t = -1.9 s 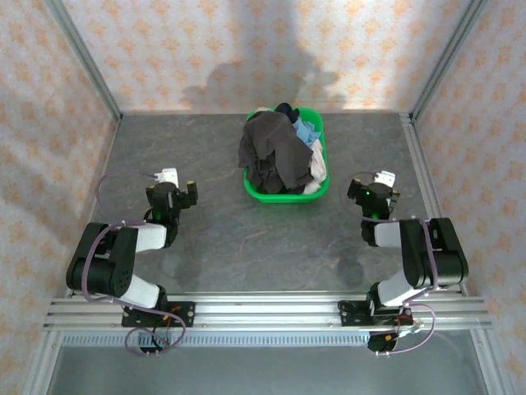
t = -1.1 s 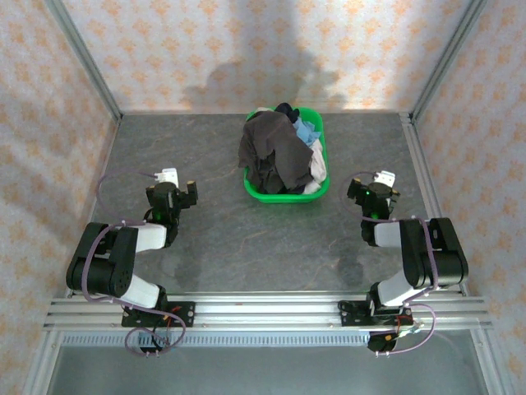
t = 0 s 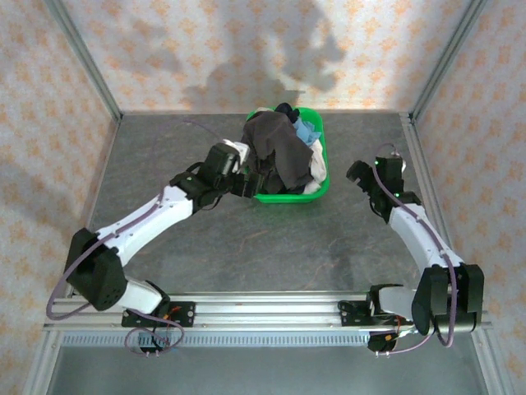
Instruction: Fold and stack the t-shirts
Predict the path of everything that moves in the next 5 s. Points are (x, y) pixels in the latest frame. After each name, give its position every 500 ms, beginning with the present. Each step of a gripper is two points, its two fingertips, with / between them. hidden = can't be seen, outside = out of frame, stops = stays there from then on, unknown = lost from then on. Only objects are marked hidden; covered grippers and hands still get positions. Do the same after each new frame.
green laundry basket: (286, 155) (286, 155) (286, 155) (272, 155) (212, 158) (194, 156) (192, 156) (181, 155) (161, 147) (141, 142) (129, 140)
dark grey t-shirt: (275, 153) (275, 153) (275, 153) (261, 154) (204, 158) (184, 158) (182, 158) (170, 156) (147, 145) (123, 139) (112, 137)
robot's left gripper: (227, 169)/(256, 178) (261, 173)/(281, 195) (275, 188)/(287, 210) (276, 193)/(279, 198) (231, 193)/(234, 196) (215, 157)/(239, 168) (230, 158)/(253, 154) (223, 171)/(227, 172) (185, 177)/(189, 180) (163, 174)/(166, 176) (148, 167)/(159, 172)
robot's right gripper: (357, 170)/(380, 187) (354, 181)/(378, 196) (353, 183)/(378, 198) (353, 187)/(378, 201) (354, 187)/(378, 202) (354, 187)/(378, 202) (353, 187)/(377, 202) (352, 187)/(376, 202) stops

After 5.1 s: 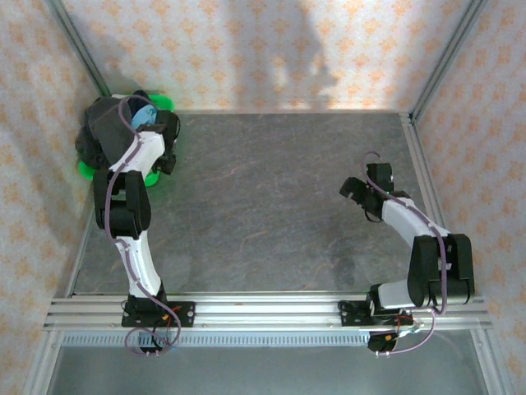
dark grey t-shirt: (111, 137) (111, 137) (111, 137) (112, 121) (130, 118) (211, 166) (275, 205) (275, 205) (278, 201) (289, 184) (281, 181)
robot's left gripper: (147, 164)/(161, 170) (111, 128)/(144, 121) (117, 139)/(125, 134) (98, 107)/(98, 106) (138, 42)/(139, 41) (185, 42)/(197, 38) (176, 164)/(204, 154) (270, 209)/(293, 217) (283, 228)/(283, 228) (296, 232)/(313, 243) (250, 187)/(275, 192)
robot's right gripper: (349, 189)/(373, 204) (345, 186)/(369, 200) (343, 189)/(367, 202) (343, 189)/(366, 202) (344, 190)/(368, 203) (345, 189)/(369, 202) (337, 203)/(357, 216) (334, 209)/(352, 219) (345, 208)/(347, 208) (315, 119)/(316, 119) (320, 156)/(338, 163)

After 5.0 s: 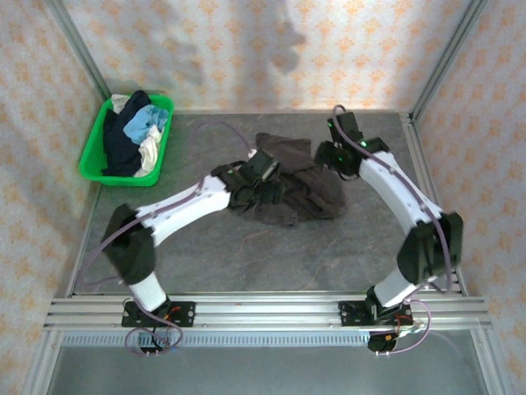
dark grey t-shirt: (281, 181) (282, 181) (284, 183) (266, 185) (255, 187) (255, 187) (256, 187) (258, 187) (258, 187) (246, 170) (253, 195)
robot's left gripper: (250, 187)/(276, 191) (272, 157)/(293, 160) (266, 160)/(267, 160) (208, 179)/(227, 176) (190, 178)/(211, 173) (208, 176)/(209, 175) (199, 165)/(199, 165) (193, 186)/(193, 186) (189, 191)/(189, 191) (162, 146)/(162, 146) (148, 127)/(148, 127)
robot's right gripper: (321, 157)/(339, 164) (284, 205)/(300, 210) (306, 209)/(306, 209) (337, 171)/(353, 176) (306, 175)/(321, 179) (309, 180)/(314, 181) (320, 172)/(320, 172) (309, 183)/(324, 187) (308, 182)/(314, 184) (330, 157)/(330, 157) (351, 150)/(351, 150)

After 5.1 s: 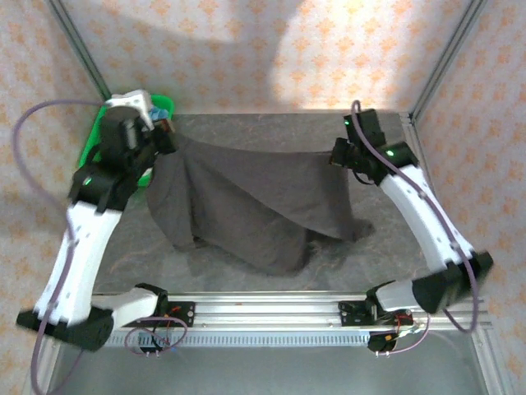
dark grey t-shirt: (255, 201) (261, 211) (258, 179) (266, 143) (268, 163) (270, 184) (272, 184) (274, 184) (275, 184) (278, 183) (284, 183)
robot's left gripper: (164, 123)/(164, 123) (185, 148)/(185, 148) (110, 117)/(110, 117) (188, 36)/(188, 36) (137, 47)/(137, 47) (175, 208)/(187, 205) (200, 184)/(220, 180) (214, 216)/(222, 215) (197, 229)/(197, 229) (195, 229)/(213, 225) (218, 227)/(219, 227)
robot's right gripper: (344, 152)/(344, 152) (342, 163)/(342, 163) (392, 130)/(392, 130) (364, 62)/(364, 62) (409, 66)/(409, 66) (359, 214)/(359, 214) (352, 181)/(367, 190) (332, 138)/(336, 140) (337, 146)/(338, 147) (355, 138)/(355, 138) (348, 143)/(356, 147)

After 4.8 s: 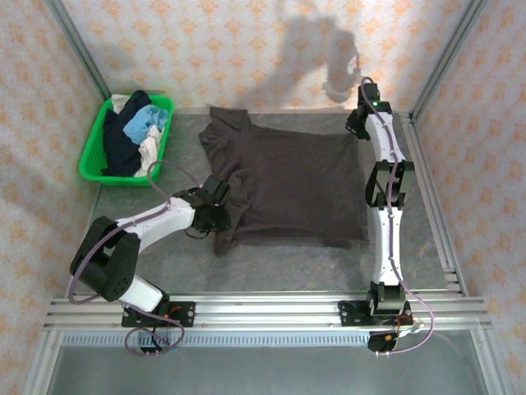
dark grey t-shirt: (284, 182) (284, 185) (279, 193) (289, 193) (291, 192) (284, 194) (281, 194) (279, 191) (281, 184) stops
robot's left gripper: (213, 225)/(225, 223) (205, 240)/(205, 240) (184, 236)/(199, 227) (216, 205)/(229, 203) (210, 214)/(210, 214) (182, 236)/(191, 232) (190, 198)/(208, 193) (212, 171)/(225, 169) (209, 161)/(224, 159) (211, 168)/(225, 166) (215, 167)/(228, 166)
robot's right gripper: (353, 130)/(357, 132) (314, 170)/(324, 173) (325, 190)/(336, 194) (352, 186)/(362, 191) (360, 183)/(371, 188) (360, 184)/(371, 190) (301, 191)/(318, 193) (305, 196)/(322, 198) (307, 181)/(324, 183) (223, 222)/(241, 214) (218, 241)/(218, 241)

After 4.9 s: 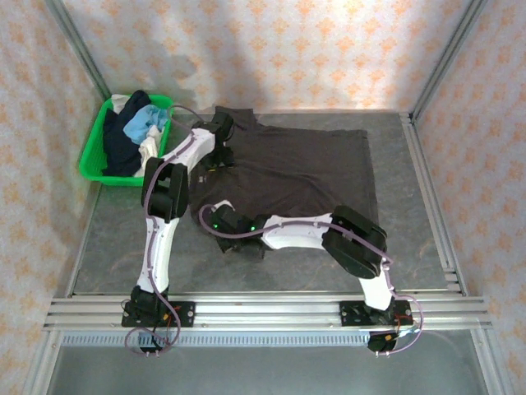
dark grey t-shirt: (281, 182) (278, 191) (277, 192) stops
robot's left gripper: (214, 168)/(227, 166) (213, 167)/(227, 165) (199, 168)/(219, 165) (187, 224)/(207, 220) (181, 249)/(196, 244) (184, 263)/(204, 258) (192, 278)/(208, 273) (208, 268)/(208, 268) (199, 265)/(199, 265) (196, 262)/(196, 262) (184, 264)/(184, 264)
robot's right gripper: (224, 233)/(224, 233) (207, 269)/(216, 260) (247, 213)/(263, 207) (320, 206)/(337, 212) (344, 215)/(366, 230) (368, 234)/(382, 253) (362, 233)/(375, 248) (357, 232)/(369, 244) (364, 231)/(377, 246) (365, 240)/(375, 251) (379, 241)/(379, 241)

